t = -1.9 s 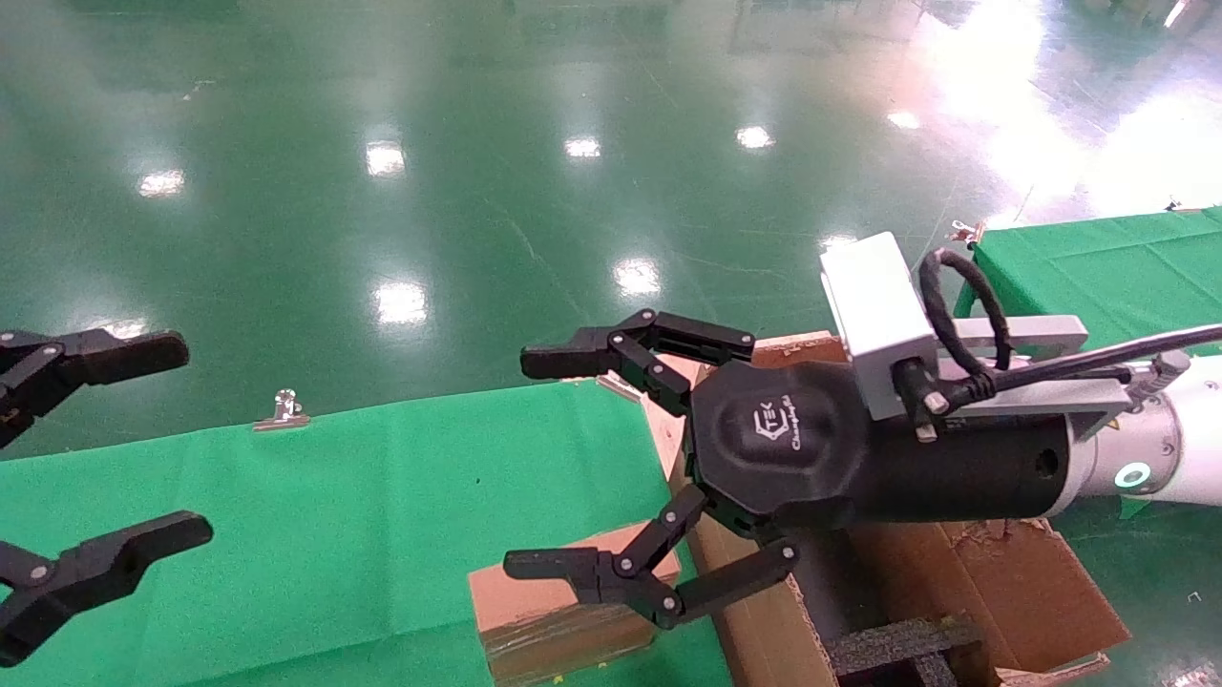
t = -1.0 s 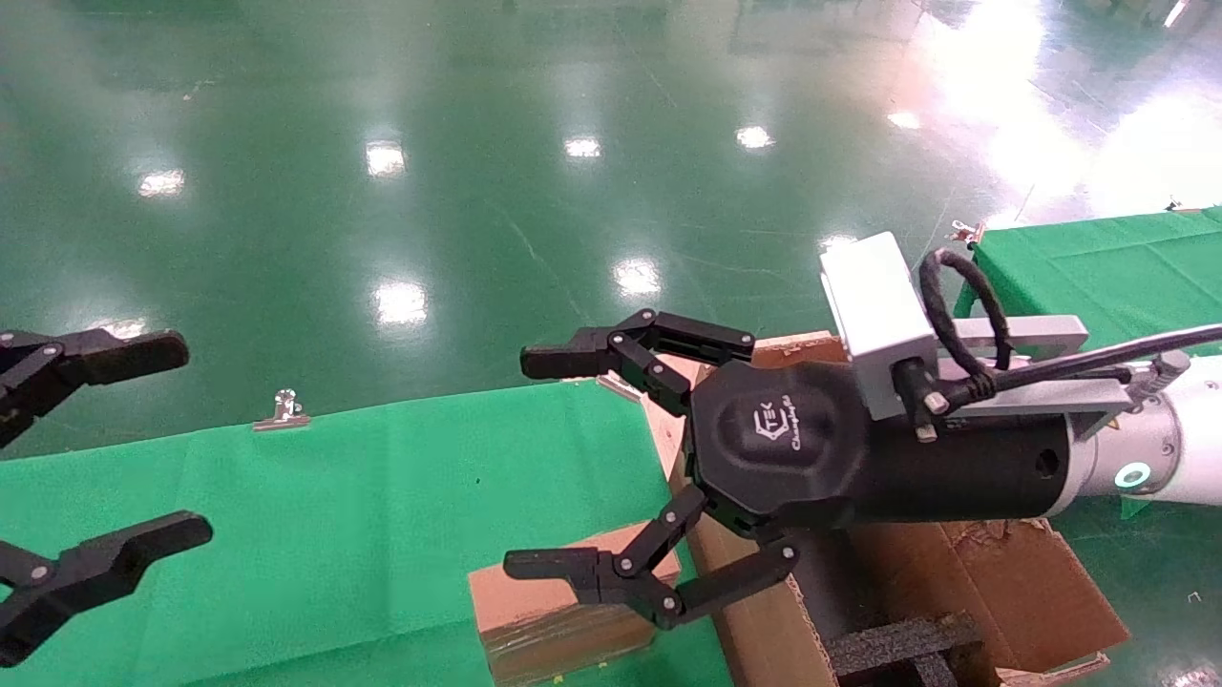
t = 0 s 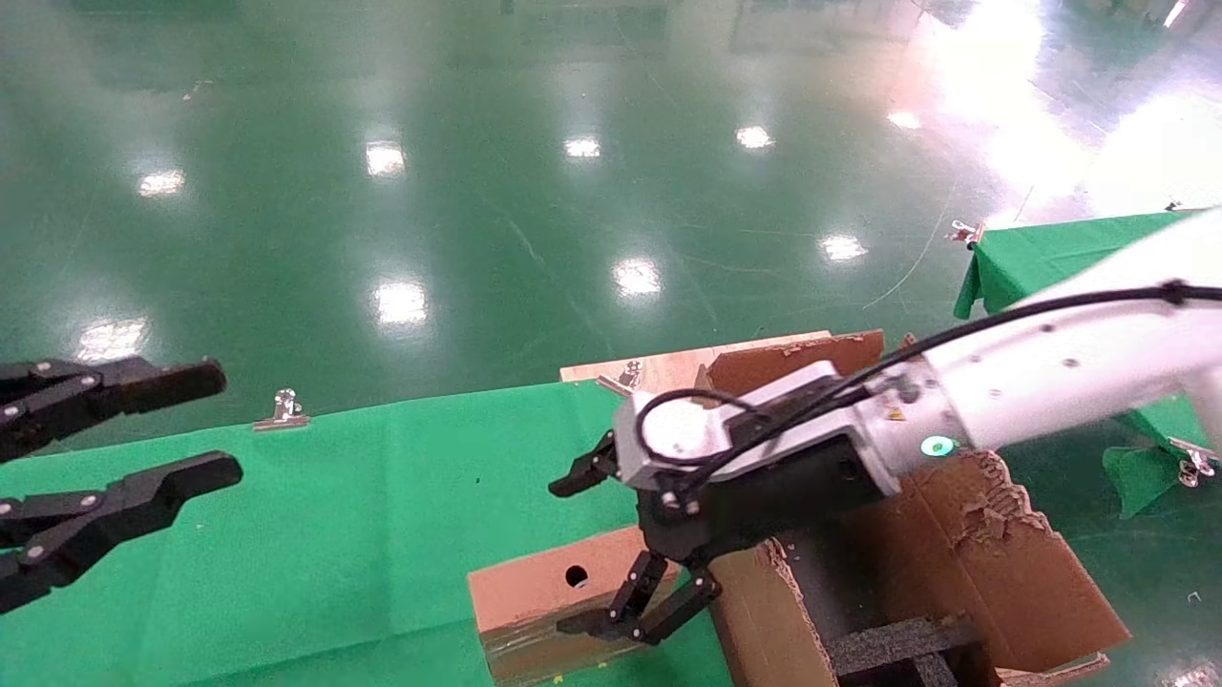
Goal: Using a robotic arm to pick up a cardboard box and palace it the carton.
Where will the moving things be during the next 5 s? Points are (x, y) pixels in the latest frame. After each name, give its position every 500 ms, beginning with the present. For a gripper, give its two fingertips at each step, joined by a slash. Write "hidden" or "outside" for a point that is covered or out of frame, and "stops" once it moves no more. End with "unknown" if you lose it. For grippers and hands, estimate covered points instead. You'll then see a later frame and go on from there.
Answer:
small cardboard box: (571, 605) (571, 605) (571, 605) (571, 605) (571, 605) (571, 594) (551, 456) (598, 365) (710, 339) (892, 379) (955, 391)
robot's left gripper: (74, 497)/(57, 396) (83, 457)/(78, 424) (83, 444)/(82, 436) (83, 445)/(81, 434) (82, 466)/(74, 417) (67, 509)/(48, 389) (47, 540)/(24, 376) stops
robot's right gripper: (553, 623)/(541, 511) (591, 636)/(561, 540) (621, 623)/(579, 538) (616, 619)/(574, 538) (607, 613)/(575, 549) (594, 594)/(579, 563) (575, 455)/(568, 438) (605, 325)/(599, 310) (757, 312)/(753, 297) (943, 355)/(941, 341) (980, 376)/(979, 363)

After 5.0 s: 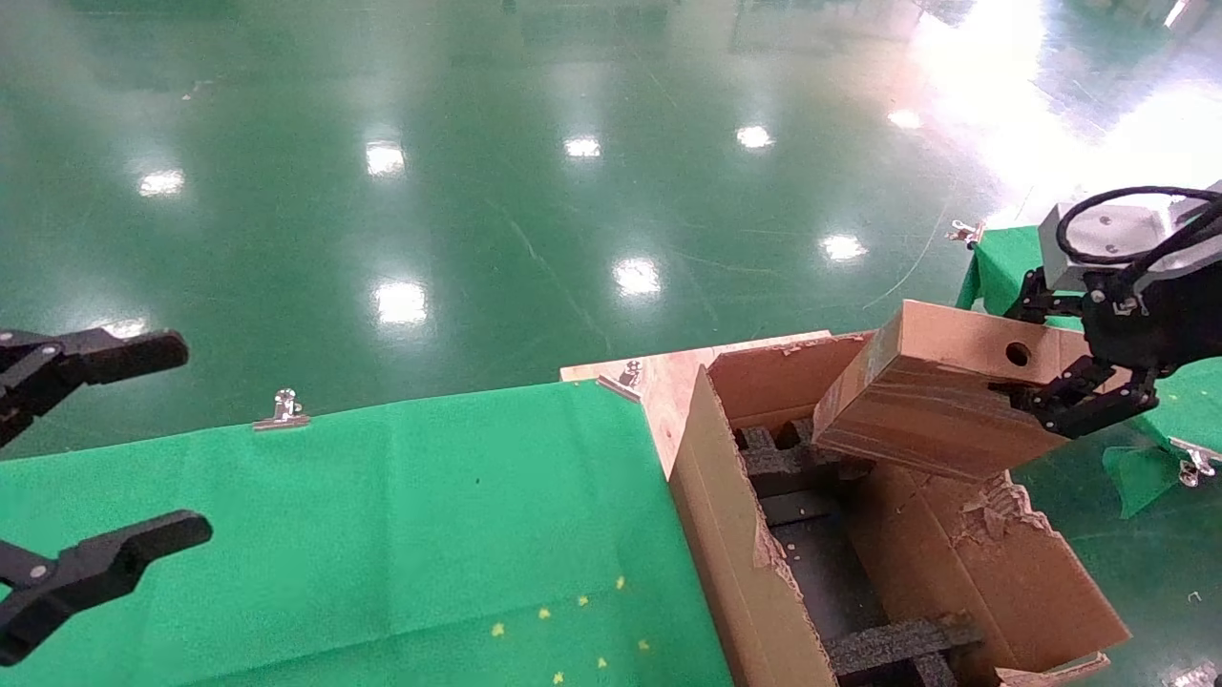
small cardboard box: (955, 391) (972, 413) (977, 429) (985, 452) (981, 480) (965, 500) (945, 514) (929, 525) (917, 536) (910, 544) (908, 545)
robot's right gripper: (980, 376)/(979, 363) (980, 387)/(986, 379) (993, 403)/(1001, 399) (999, 423)/(1008, 419) (994, 453)/(1004, 450) (978, 477)/(988, 474) (958, 494)/(968, 491) (932, 506)/(941, 503) (921, 525)/(929, 522) (914, 532)/(922, 529) (912, 533)/(924, 528)

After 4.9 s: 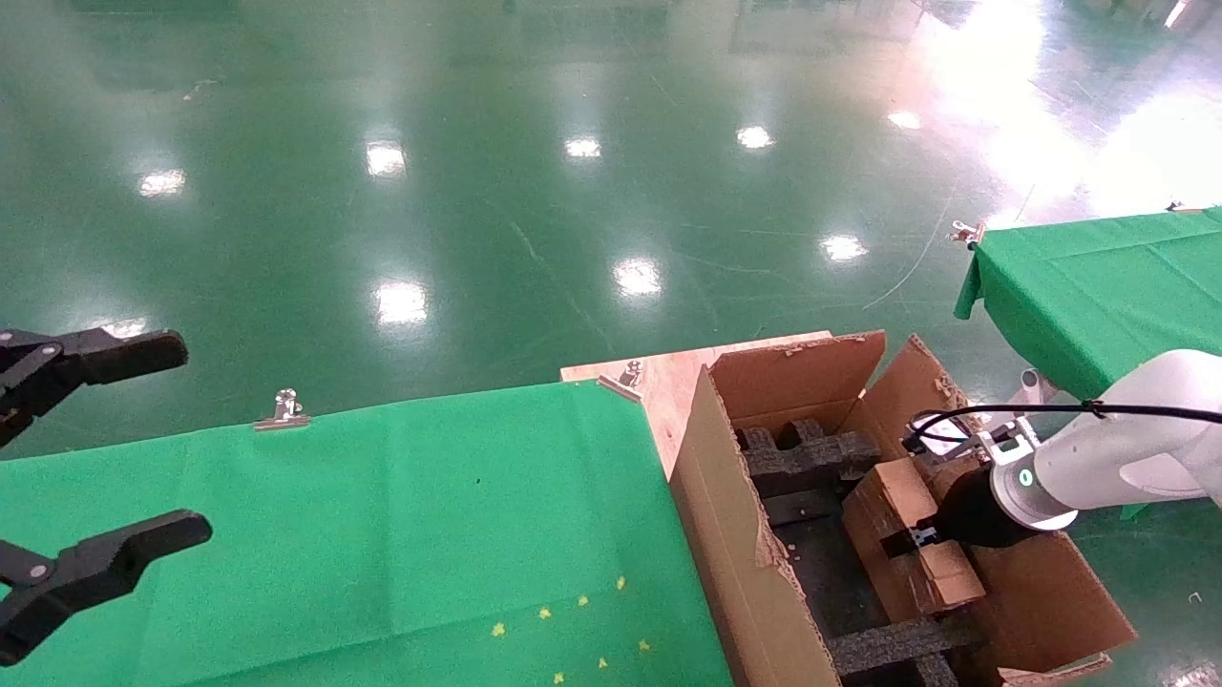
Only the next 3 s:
small cardboard box: (909, 544) (905, 550) (894, 552) (882, 555) stops
robot's right gripper: (912, 533)/(923, 529) (909, 527)/(936, 517) (871, 453)/(917, 433) (758, 374)/(807, 350) (708, 375)/(753, 353) (633, 404)/(672, 365) (553, 449)/(583, 380)

